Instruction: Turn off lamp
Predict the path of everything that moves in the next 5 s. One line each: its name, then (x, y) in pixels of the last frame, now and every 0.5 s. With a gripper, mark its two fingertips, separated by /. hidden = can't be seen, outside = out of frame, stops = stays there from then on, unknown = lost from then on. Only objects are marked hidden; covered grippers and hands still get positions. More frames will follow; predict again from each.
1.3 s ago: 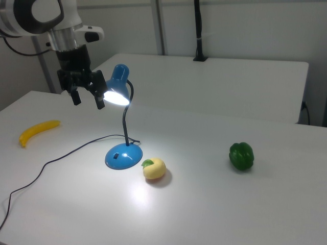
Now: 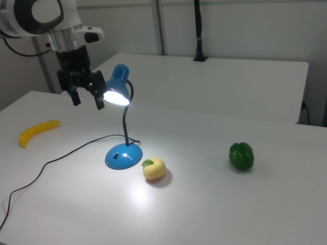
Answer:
black two-finger robot gripper: (78, 105)/(100, 109) (81, 107)/(98, 110) (85, 109)/(96, 111) (89, 110)/(95, 111) (96, 119)/(99, 119) (106, 133)/(109, 134) (107, 141)/(110, 142) (108, 149)/(111, 149) (110, 155)/(112, 155) (112, 156)/(115, 156) (112, 157)/(115, 157)

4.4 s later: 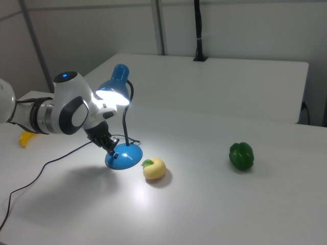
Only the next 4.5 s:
black two-finger robot gripper: (112, 156)/(114, 156) (112, 157)/(115, 157) (113, 158)/(115, 158) (113, 159)/(115, 159) (110, 160)/(113, 160) (103, 162)/(106, 163) (95, 143)/(98, 143) (88, 127)/(96, 128) (82, 116)/(97, 118) (76, 105)/(97, 108)

